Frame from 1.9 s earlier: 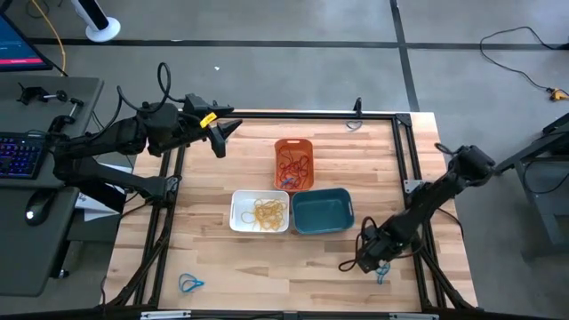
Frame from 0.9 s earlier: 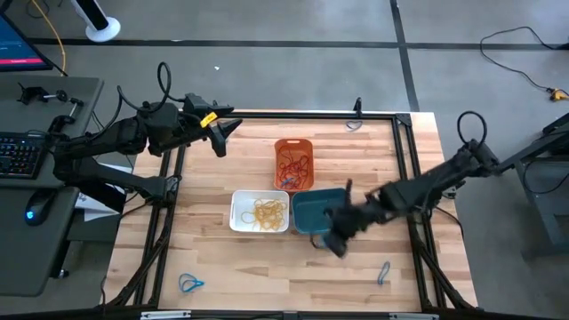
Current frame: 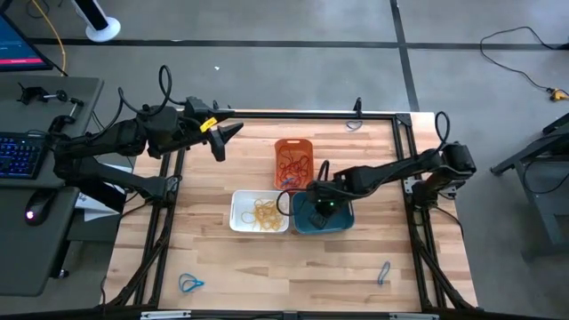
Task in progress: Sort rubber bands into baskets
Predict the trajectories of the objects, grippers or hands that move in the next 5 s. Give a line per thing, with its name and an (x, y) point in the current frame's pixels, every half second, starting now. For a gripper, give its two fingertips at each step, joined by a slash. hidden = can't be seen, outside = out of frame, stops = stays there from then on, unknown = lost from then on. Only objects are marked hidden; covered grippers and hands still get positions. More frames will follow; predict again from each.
blue rubber band: (288, 181) hidden hidden hidden hidden hidden hidden hidden hidden (304, 181) hidden
robot's left gripper: (235, 112)/(243, 123) (232, 116)/(240, 127) (226, 117)/(233, 128) (222, 112)/(231, 121) (220, 109)/(229, 119) stops
robot's right gripper: (318, 213)/(318, 213) (310, 216)/(317, 209) (283, 170)/(293, 164) (286, 180)/(293, 172) (287, 181)/(295, 175) (291, 183)/(297, 179) (289, 183)/(295, 179) (292, 181)/(293, 181) (292, 167)/(292, 167) (310, 167)/(310, 167) (337, 209)/(337, 209)

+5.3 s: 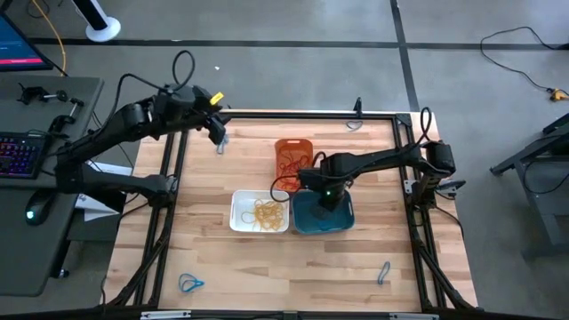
blue rubber band: (220, 146) (220, 146) (220, 146) (220, 146) (232, 135) (276, 162) (301, 199) (316, 229) stops
robot's left gripper: (222, 107)/(231, 116) (222, 119)/(231, 126) (215, 148)/(225, 151) (217, 149)/(223, 151) (227, 140)/(227, 140) (274, 159)/(274, 159) (308, 207)/(308, 208) (307, 194)/(310, 204) (229, 145)/(238, 149) (220, 138)/(229, 134) (221, 138)/(229, 134)
robot's right gripper: (328, 210)/(330, 208) (321, 199)/(327, 189) (318, 180)/(326, 171) (315, 180)/(323, 171) (316, 178)/(324, 169) (320, 145)/(331, 140) (322, 141)/(333, 135) (321, 143)/(332, 136) (325, 146)/(336, 139) (316, 151)/(327, 148) (314, 160)/(325, 157)

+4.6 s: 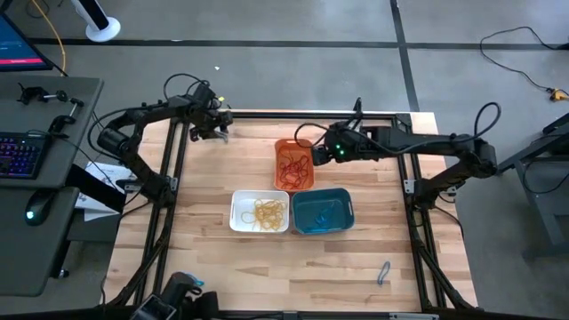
blue rubber band: (221, 137) (221, 137) (221, 137) hidden hidden (294, 180) (301, 192) (313, 211) (319, 219) stops
robot's left gripper: (220, 137)/(228, 133) (221, 138)/(230, 135) (220, 140)/(229, 137) (220, 144)/(229, 144) (227, 143)/(227, 143) (264, 145)/(264, 145) (308, 220)/(308, 220) (304, 209)/(306, 213) (291, 164)/(295, 175) (237, 132)/(244, 139) (231, 142)/(238, 149)
robot's right gripper: (316, 153)/(327, 151) (314, 161)/(325, 158) (313, 167)/(324, 164) (312, 172)/(323, 169) (312, 172)/(323, 168) (312, 157)/(323, 153) (313, 146)/(326, 140) (335, 158)/(348, 152) (347, 154)/(361, 152) (354, 121)/(363, 128) (350, 122)/(360, 128)

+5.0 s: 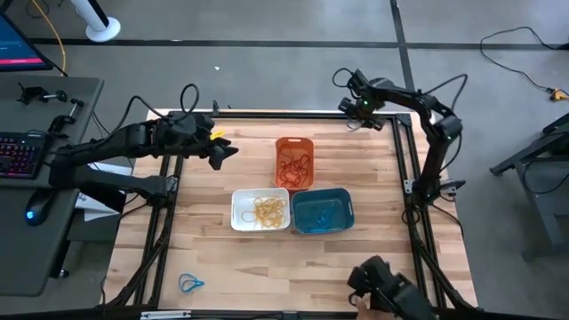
blue rubber band: (354, 125) (354, 125) (355, 128) (357, 139) (323, 183) hidden hidden (324, 219) stops
robot's left gripper: (231, 142)/(238, 149) (230, 144)/(236, 151) (230, 143)/(236, 151) (231, 142)/(237, 150) (241, 134)/(248, 141) (249, 134)/(256, 139) (250, 136)/(256, 141) (249, 135)/(256, 141) (249, 134)/(255, 140) (249, 134)/(256, 140) (252, 139)/(257, 144)
robot's right gripper: (350, 122)/(360, 128) (349, 128)/(359, 134) (353, 135)/(357, 136) (358, 139)/(358, 139) (332, 174)/(332, 174) (328, 206)/(329, 205) (336, 230)/(344, 220) (380, 287)/(394, 284) (381, 271)/(395, 270) (378, 270)/(391, 269) (376, 266)/(376, 265)

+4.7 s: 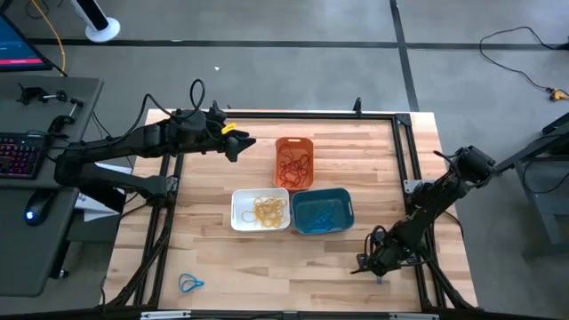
blue rubber band: (383, 273) hidden hidden hidden (322, 221) stops
robot's left gripper: (249, 134)/(256, 140) (253, 141)/(257, 147) (248, 167)/(248, 174) (218, 214)/(220, 224) (188, 253)/(185, 269) (185, 265)/(182, 279) (186, 263)/(183, 277) (186, 265)/(186, 265) (197, 252)/(197, 252) (197, 268)/(197, 269) (199, 270)/(198, 282)
robot's right gripper: (378, 268)/(385, 268) (367, 258)/(367, 258) (327, 214)/(327, 214) (321, 207)/(328, 201) (318, 205)/(327, 197) (318, 204)/(326, 195) (318, 202)/(327, 194) (317, 200)/(327, 192) stops

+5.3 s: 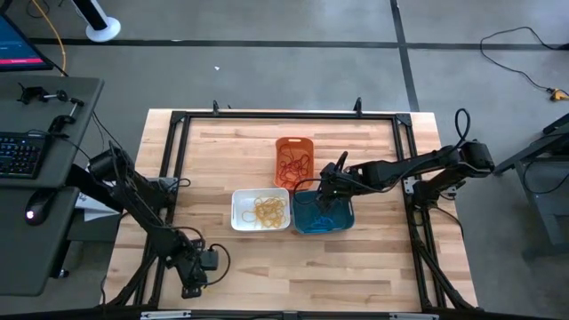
blue rubber band: hidden hidden (212, 247) (254, 232) (308, 214) (317, 209) stops
robot's left gripper: (202, 272)/(201, 285) (199, 273)/(200, 276) (210, 257)/(210, 257) (275, 206)/(275, 206) (325, 208)/(325, 209) (305, 202)/(306, 211) (238, 210)/(239, 219) (190, 262)/(186, 272) (195, 270)/(191, 280) stops
robot's right gripper: (317, 196)/(327, 188) (317, 195)/(327, 186) (317, 199)/(326, 191) (321, 193)/(329, 185) (325, 172)/(334, 165) (325, 172)/(334, 165) (327, 168)/(337, 160) (329, 164)/(339, 157) stops

